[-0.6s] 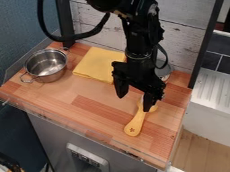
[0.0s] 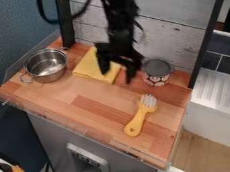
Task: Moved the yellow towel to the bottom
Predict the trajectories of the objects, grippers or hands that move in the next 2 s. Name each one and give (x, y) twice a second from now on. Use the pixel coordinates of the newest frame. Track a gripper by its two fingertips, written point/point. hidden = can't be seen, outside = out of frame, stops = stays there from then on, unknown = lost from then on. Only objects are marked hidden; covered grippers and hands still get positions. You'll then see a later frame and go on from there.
yellow towel: (100, 65) (100, 65) (100, 65) (99, 80) (97, 104)
black robot gripper: (104, 74)/(128, 83) (91, 59)/(113, 66) (86, 61)/(106, 66) (84, 77)/(104, 83) (81, 99)/(102, 108)

